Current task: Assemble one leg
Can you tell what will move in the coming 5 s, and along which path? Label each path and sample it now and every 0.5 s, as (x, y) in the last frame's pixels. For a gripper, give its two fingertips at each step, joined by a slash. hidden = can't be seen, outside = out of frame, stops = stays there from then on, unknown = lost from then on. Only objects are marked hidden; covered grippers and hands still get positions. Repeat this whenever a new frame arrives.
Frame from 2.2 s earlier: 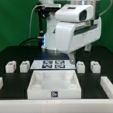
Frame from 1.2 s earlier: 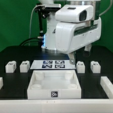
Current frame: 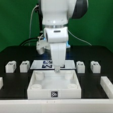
white square tabletop: (54, 85) (55, 85) (56, 86) (57, 87) (57, 87) (72, 89) (83, 91) stops
gripper: (57, 72)/(55, 65) (56, 80)/(54, 72) (56, 79)/(55, 73) (55, 76)/(55, 76) (55, 76)/(55, 76) (67, 79)/(67, 78) (79, 80)/(79, 80) (79, 81)/(79, 79) (80, 85)/(78, 76) (79, 85)/(77, 76) (83, 67)/(84, 61)

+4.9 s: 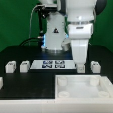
white table leg with tags: (96, 67) (96, 67) (96, 67) (96, 67) (96, 67) (96, 67) (96, 67) (96, 67) (96, 67) (96, 66) (95, 60)
gripper: (80, 72)/(81, 65) (90, 63)/(98, 58) (89, 62)/(103, 59) (92, 64)/(108, 62) (89, 65)/(104, 63) (90, 65)/(106, 64) (90, 67)/(106, 65) (90, 69)/(105, 67) (94, 68)/(100, 68) (94, 68)/(100, 68) (91, 58)/(98, 56)

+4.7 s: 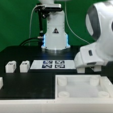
white table leg with tags: (96, 66) (95, 57) (94, 50) (95, 51) (96, 53) (99, 59) (103, 69) (105, 78) (104, 82) (102, 82) (102, 82)
gripper: (94, 66)/(100, 65) (90, 51)/(98, 49) (91, 48)/(99, 46) (91, 35)/(101, 34) (88, 37)/(97, 37) (98, 55)/(109, 54) (100, 66)/(110, 64) (99, 71)/(109, 70) (99, 75)/(109, 74) (99, 76)/(109, 74) (93, 78)/outside

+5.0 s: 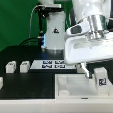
white table leg with tags: (102, 82) (102, 82) (102, 82) (102, 82) (102, 82) (102, 82) (102, 83) (105, 83) stops
gripper: (93, 78)/outside (92, 78)/outside (89, 70)/(112, 66) (91, 75)/outside (91, 78)/outside (97, 77)/(108, 75) (96, 77)/(106, 78) (99, 74)/(104, 78) (99, 73)/(107, 79) (97, 72)/outside (91, 81)/outside

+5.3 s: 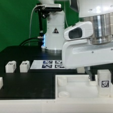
gripper: (96, 80)/(112, 78) (96, 79)/(107, 80) (96, 76)/(100, 79) (96, 75)/(104, 81) (94, 75)/outside (91, 78)/outside (98, 77)/(109, 77) (101, 76)/(108, 79) (104, 76)/(108, 80) (97, 74)/outside (93, 80)/outside

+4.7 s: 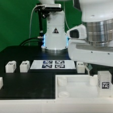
gripper: (94, 76)/outside (93, 81)/outside (99, 80)/(110, 80) (99, 79)/(107, 82) (103, 78)/(106, 82) (100, 76)/(112, 83) (94, 78)/outside (93, 79)/outside (100, 78)/(111, 80) (107, 78)/(112, 83) (110, 78)/(111, 83)

